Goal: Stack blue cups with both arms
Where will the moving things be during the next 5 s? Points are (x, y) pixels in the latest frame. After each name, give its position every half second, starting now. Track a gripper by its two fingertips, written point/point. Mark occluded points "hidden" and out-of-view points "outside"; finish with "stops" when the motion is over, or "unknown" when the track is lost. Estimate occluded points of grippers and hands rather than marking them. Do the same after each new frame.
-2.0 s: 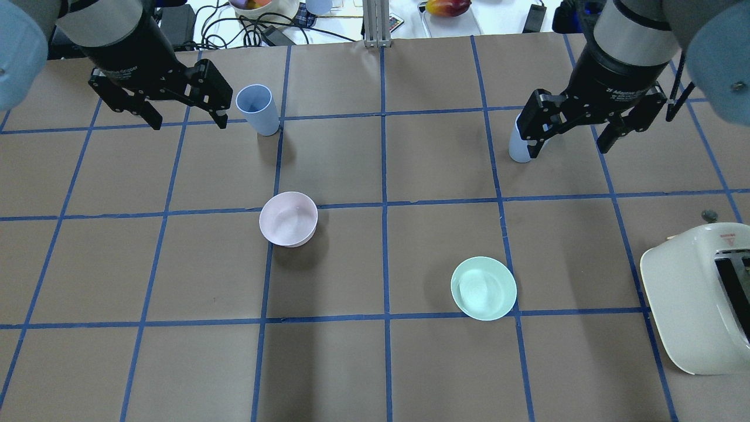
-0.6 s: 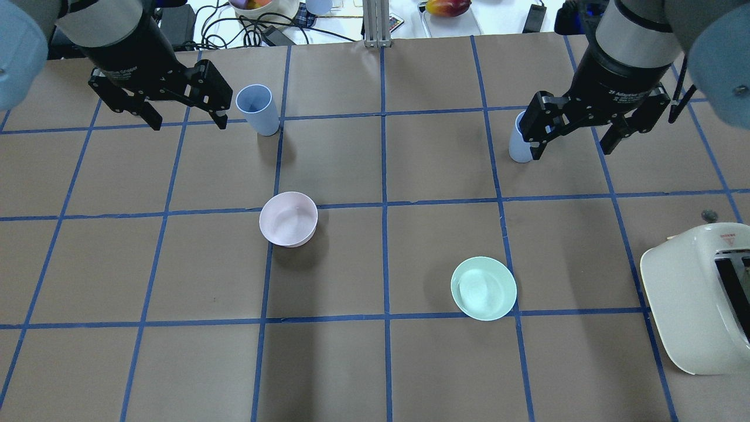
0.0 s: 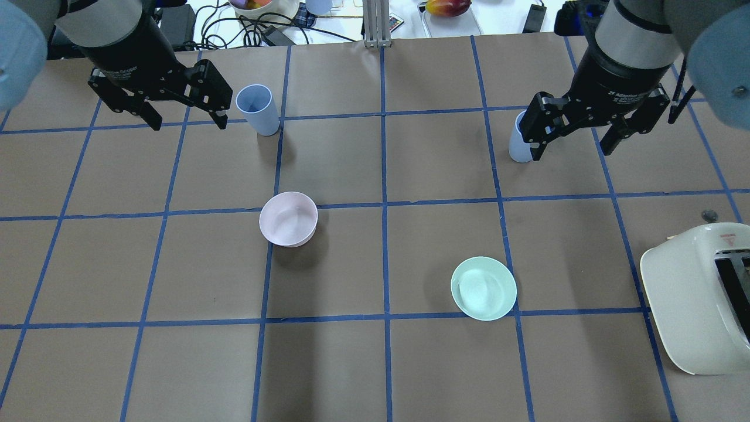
blue cup: (258, 110) (258, 110) (258, 110) (258, 110) (258, 110) (258, 110) (258, 110) (258, 110) (271, 109) (285, 108) (341, 137)
robot's left gripper: (163, 126)/(223, 124) (165, 125)/(224, 123) (167, 124)/(226, 122) (186, 105)/(239, 103) (219, 73)/(263, 72) (244, 81)/(284, 81) (253, 98)/(288, 99) (263, 106)/(284, 107) (270, 106)/(271, 106) (299, 102)/(301, 102) (360, 128)/(362, 128)
robot's right gripper: (536, 155)/(600, 151) (536, 156)/(600, 151) (536, 156)/(600, 152) (535, 155)/(599, 151) (546, 136)/(602, 132) (558, 112)/(604, 103) (553, 103)/(596, 95) (547, 112)/(589, 106) (541, 117)/(582, 113) (531, 119)/(571, 118) (534, 125)/(565, 124)

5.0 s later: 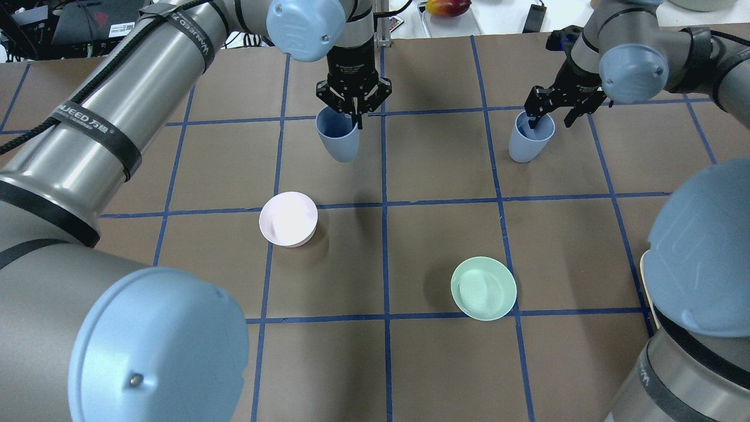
blue cup: (339, 134) (362, 168) (375, 194) (383, 207) stops
blue cup: (531, 136) (531, 135) (536, 123) (537, 119) (520, 120) (486, 128) (430, 160) (393, 180) (386, 186) stops
robot's left gripper: (356, 126)/(358, 126) (381, 158)/(383, 158) (392, 185)/(394, 184) (399, 198)/(402, 197) (373, 165)/(410, 154) (306, 107)/(359, 92) (238, 122)/(299, 112) (214, 137)/(273, 129) (202, 130)/(260, 126) stops
robot's right gripper: (533, 124)/(566, 123) (546, 131)/(551, 131) (554, 119)/(556, 119) (555, 114)/(557, 114) (549, 112)/(552, 112) (504, 119)/(507, 119) (439, 153)/(442, 153) (412, 174)/(414, 174) (407, 180)/(409, 180) stops

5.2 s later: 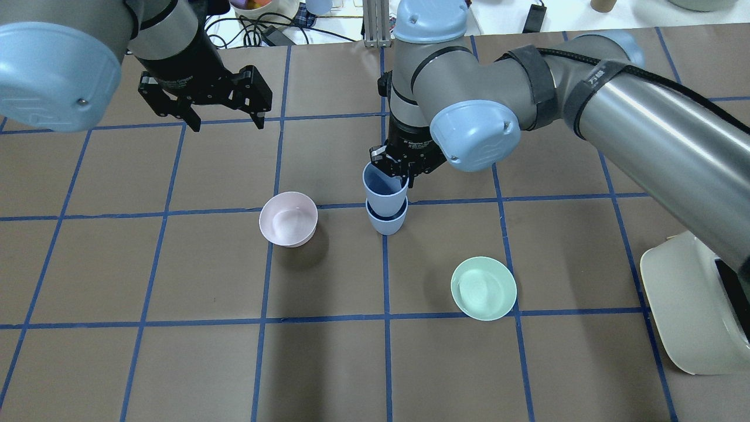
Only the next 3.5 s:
robot's right gripper: (406, 183)/(408, 183) (391, 177)/(430, 174) (433, 138)/(486, 139) (504, 127)/(565, 126) (539, 131)/(605, 131) (541, 139)/(608, 140) stops

